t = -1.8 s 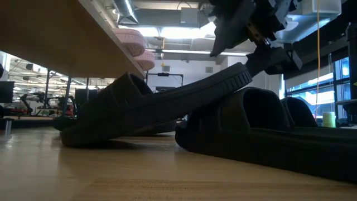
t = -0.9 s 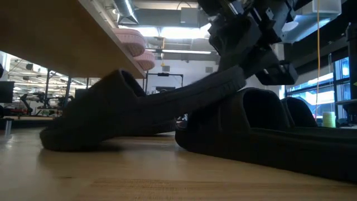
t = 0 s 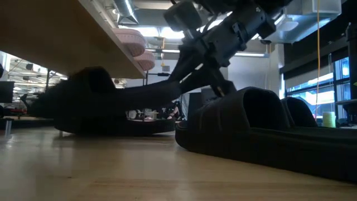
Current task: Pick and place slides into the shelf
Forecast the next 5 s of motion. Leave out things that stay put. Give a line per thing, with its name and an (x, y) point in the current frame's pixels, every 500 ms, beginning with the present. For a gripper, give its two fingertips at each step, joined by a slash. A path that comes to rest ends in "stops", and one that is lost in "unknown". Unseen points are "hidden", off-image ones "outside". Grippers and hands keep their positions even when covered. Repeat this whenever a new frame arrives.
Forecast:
black slide sandal: (103, 97) (97, 118) (97, 120) (96, 122) stops
robot's right gripper: (166, 89)/(170, 94) (161, 116)/(165, 120) (161, 118)/(171, 127) (162, 119)/(174, 130) (155, 110)/(168, 122) (174, 93)/(185, 102) (208, 58)/(213, 65) (251, 74)/(251, 77) (298, 79)/(288, 78) (279, 56)/(267, 62) (284, 91)/(270, 91)

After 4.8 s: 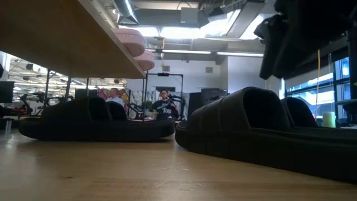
black slide sandal: (300, 122) (300, 122) (300, 122) (300, 122) (298, 119) (284, 78) (242, 48) (177, 41) (131, 45) (128, 73) (128, 98)
robot's right gripper: (278, 76)/(264, 78) (309, 100)/(293, 97) (307, 99)/(295, 91) (296, 118)/(287, 107) (289, 126)/(287, 124) (274, 86)/(274, 86) (211, 50)/(211, 50) (153, 64)/(153, 64) (120, 53)/(120, 54) (125, 76)/(126, 76) (125, 105)/(127, 105)

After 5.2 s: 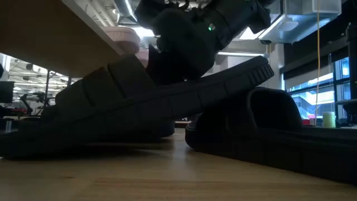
black slide sandal: (96, 123) (96, 123) (96, 123) (96, 123) (96, 123) (96, 123) (96, 123) (95, 123) (91, 122) (88, 121) (87, 121)
black slide sandal: (128, 108) (127, 109) (127, 109) (122, 109) (117, 109) (106, 107) (96, 105) (85, 103) (75, 101) (65, 100) (61, 105)
robot's right gripper: (124, 104)/(128, 104) (163, 91)/(163, 92) (228, 48)/(234, 62) (254, 45)/(272, 66) (223, 65)/(247, 92) (226, 72)/(244, 94) (225, 92)/(237, 105) (213, 90)/(214, 92) (200, 90)/(200, 90) (184, 74)/(185, 75) (177, 79)/(177, 80)

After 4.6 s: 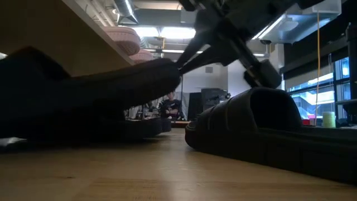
black slide sandal: (62, 99) (61, 107) (60, 114) (59, 122) (62, 124) (62, 124) (62, 124) (62, 124) (61, 123) (60, 123) (58, 123)
robot's right gripper: (173, 73)/(174, 74) (177, 79)/(177, 80) (168, 92)/(168, 93) (161, 85)/(170, 94) (152, 50)/(166, 72) (133, 24)/(135, 35) (128, 66)/(129, 72) (100, 136)/(104, 127) (87, 145)/(94, 137) (83, 134)/(83, 134) (79, 130)/(80, 130)

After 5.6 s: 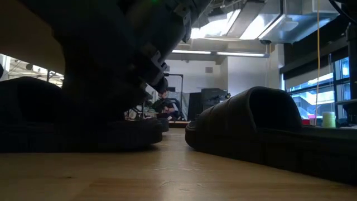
black slide sandal: (57, 123) (57, 123) (57, 123) (57, 123) (57, 123) (57, 123) (57, 123) (57, 123) (56, 123) (45, 123) (41, 123)
black slide sandal: (278, 137) (278, 137) (278, 137) (278, 137) (280, 136) (281, 135) (279, 135) (272, 135) (265, 136) (255, 136) (262, 94)
robot's right gripper: (58, 132)/(84, 130) (131, 76)/(144, 78) (219, 38)/(213, 41) (278, 53)/(267, 60) (312, 131)/(298, 127) (307, 85)/(295, 95) (298, 110)/(286, 114) (283, 104)/(272, 111) (259, 117)/(255, 119) (243, 136)/(243, 135) (257, 111)/(257, 111)

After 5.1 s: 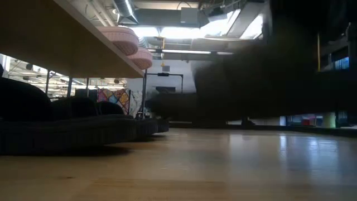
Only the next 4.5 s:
black slide sandal: (265, 84) (222, 68) (178, 53) (162, 121) (156, 132) (151, 135) (146, 140) (145, 140) (135, 140) (116, 141)
robot's right gripper: (257, 89)/(257, 89) (209, 14)/(209, 15) (143, 66)/(143, 67) (129, 107)/(130, 108) (127, 106)/(134, 112) (150, 62)/(155, 73) outside/(323, 104) (319, 131)/(287, 128) (338, 137)/(306, 132) (299, 145)/(270, 140)

